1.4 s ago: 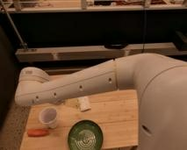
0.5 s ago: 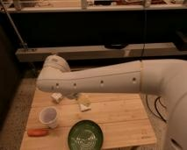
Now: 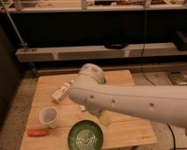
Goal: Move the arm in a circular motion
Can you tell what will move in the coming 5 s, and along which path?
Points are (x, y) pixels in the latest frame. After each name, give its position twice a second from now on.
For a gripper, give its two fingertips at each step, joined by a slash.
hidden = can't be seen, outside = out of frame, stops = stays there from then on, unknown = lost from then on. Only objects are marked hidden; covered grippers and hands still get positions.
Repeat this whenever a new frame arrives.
robot's right gripper: (105, 121)/(87, 102) (132, 136)/(116, 109) (158, 123)/(146, 95) (171, 108)/(170, 89) (158, 93)/(158, 87) (135, 83)/(134, 75) (126, 86)/(122, 71) (117, 89)/(113, 73) (109, 91)/(102, 72) (100, 94)/(91, 75) (92, 98)/(83, 79)

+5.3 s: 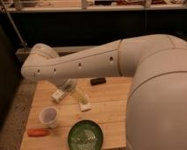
robot's right gripper: (86, 101)/(76, 82) (83, 104)/(74, 85) (89, 113)/(81, 93) (96, 124)/(88, 100) (124, 142)/(119, 107) (165, 144)/(162, 105) (183, 135)/(182, 98) outside outside outside outside

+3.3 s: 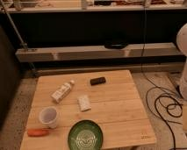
robot's right gripper: outside outside outside outside outside (180, 107)/(182, 83) (164, 86)/(161, 66) (153, 85)/(138, 67) (140, 86)/(124, 72) (129, 82)/(114, 70) (120, 81)/(105, 70)

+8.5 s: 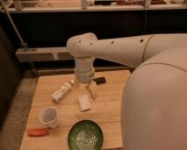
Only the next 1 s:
robot's right gripper: (93, 98)/(76, 88) (87, 97)/(70, 89) (88, 97)/(71, 89)

